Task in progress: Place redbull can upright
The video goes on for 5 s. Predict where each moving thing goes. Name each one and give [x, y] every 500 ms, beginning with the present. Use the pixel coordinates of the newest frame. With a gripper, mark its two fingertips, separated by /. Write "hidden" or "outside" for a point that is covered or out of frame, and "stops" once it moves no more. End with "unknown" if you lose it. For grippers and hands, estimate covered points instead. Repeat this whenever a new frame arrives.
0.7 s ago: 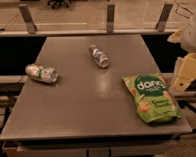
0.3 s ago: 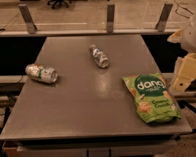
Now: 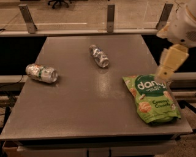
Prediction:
slim silver Red Bull can: [99, 56] [99, 56] [99, 56] [99, 56] [99, 56] [99, 56] [101, 55] [105, 51] [108, 42] [112, 34] [115, 33]
robot gripper with yellow fingers: [159, 80]/[158, 35] [128, 60]/[137, 26] [106, 52]/[122, 27] [91, 52]/[115, 34] [84, 58]/[113, 41] [85, 59]/[111, 45] [90, 57]/[107, 47] [94, 51]/[105, 44] [98, 41]/[106, 35] [102, 33]/[109, 26] [106, 31]/[111, 23]

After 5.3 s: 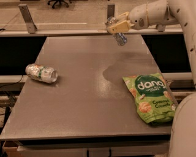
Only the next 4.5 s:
slim silver Red Bull can: [116, 31] [120, 34] [124, 37] [125, 41] [126, 45] [129, 48] [131, 49] [133, 50] stops
robot gripper with yellow fingers: [109, 30]/[113, 21] [114, 33]/[117, 23] [119, 37]/[122, 26] [121, 40]/[124, 30] [123, 44]/[126, 34] [125, 46]/[129, 36] [128, 47]/[132, 38] [132, 50]/[135, 40] [138, 58]/[138, 41] [150, 60]/[145, 38]

